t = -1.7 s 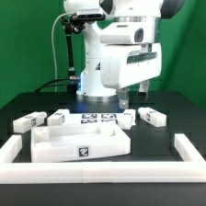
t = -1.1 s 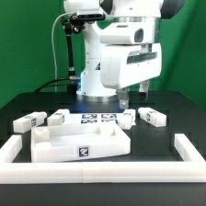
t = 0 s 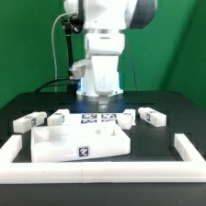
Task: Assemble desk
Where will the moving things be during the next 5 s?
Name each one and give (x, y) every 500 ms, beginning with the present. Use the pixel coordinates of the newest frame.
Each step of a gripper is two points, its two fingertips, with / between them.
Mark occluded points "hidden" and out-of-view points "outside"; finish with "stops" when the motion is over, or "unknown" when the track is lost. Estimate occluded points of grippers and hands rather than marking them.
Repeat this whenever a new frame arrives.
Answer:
white square tabletop: (80, 142) (80, 142) (80, 142) (80, 142) (78, 143) (77, 143) (81, 143) (106, 148) (126, 152) (130, 152) (130, 153)
robot gripper: (103, 109)/(105, 100) (87, 123)/(89, 113) (70, 138)/(73, 126) (68, 136)/(71, 125) (67, 134)/(69, 127) (67, 132)/(68, 129) (71, 133)/(72, 130) (97, 137)/(96, 134) (115, 141)/(115, 138) (119, 144)/(118, 137) (119, 147)/(118, 135)

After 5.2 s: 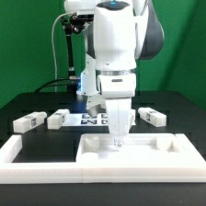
robot gripper: (119, 148)/(118, 134) (124, 132)/(123, 120) (150, 117)/(164, 105) (164, 113)/(183, 105) (167, 112)/(189, 105) (164, 115)/(184, 108) (151, 120)/(162, 112) (148, 121)/(158, 113) (145, 114)/(156, 107) (142, 117)/(154, 110) (140, 121)/(154, 113)

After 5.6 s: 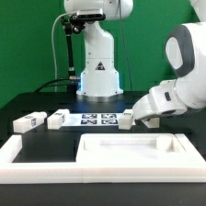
white table leg: (148, 118) (149, 118) (150, 117) (152, 110) (158, 94) (163, 94) (158, 69) (163, 79) (163, 80) (163, 107) (175, 115)
robot gripper: (138, 124)/(154, 117) (140, 123)/(154, 117) (145, 121)/(153, 117) (149, 111)/(157, 108) (159, 92)/(169, 88) (164, 87)/(177, 83) (153, 52)/(170, 48) (152, 56)/(171, 52) (150, 53)/(171, 48) (151, 80)/(171, 75) (162, 87)/(182, 83)

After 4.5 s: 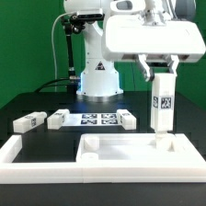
white table leg: (163, 107) (175, 115) (177, 119) (178, 124) (180, 127) (180, 127) (181, 127) (181, 127) (181, 127) (180, 127) (178, 128)
robot gripper: (151, 80)/(171, 75) (162, 87)/(182, 83) (164, 92)/(184, 88) (167, 97)/(186, 93) (168, 101)/(189, 98) (165, 102)/(194, 99) (162, 103)/(199, 100) (161, 104)/(200, 98) (168, 107)/(204, 101) (169, 109)/(198, 104) (166, 110)/(191, 106)

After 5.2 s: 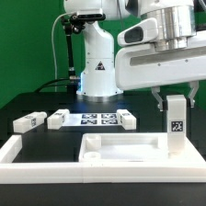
robot gripper: (164, 110)/(189, 107) (161, 110)/(179, 111) (167, 109)/(183, 112) (169, 110)/(188, 112) (163, 112)/(194, 111) (158, 115)/(200, 110) (165, 114)/(190, 113) (165, 113)/(183, 116) (164, 112)/(181, 118) (156, 112)/(189, 117) (158, 112)/(196, 113)

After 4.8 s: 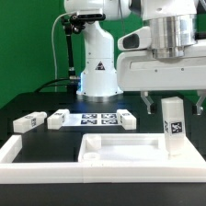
white table leg: (174, 130) (180, 130) (180, 130) (179, 130) (178, 131) (178, 131) (178, 131) (178, 131) (177, 131) (180, 132) (180, 132)
robot gripper: (153, 113)/(195, 115) (165, 111)/(197, 111) (168, 110)/(192, 112) (173, 110)/(184, 115) (172, 110)/(192, 117) (165, 112)/(200, 116) (157, 115)/(201, 115) (165, 115)/(191, 116) (169, 113)/(184, 119) (174, 114)/(187, 121) (168, 114)/(200, 121)

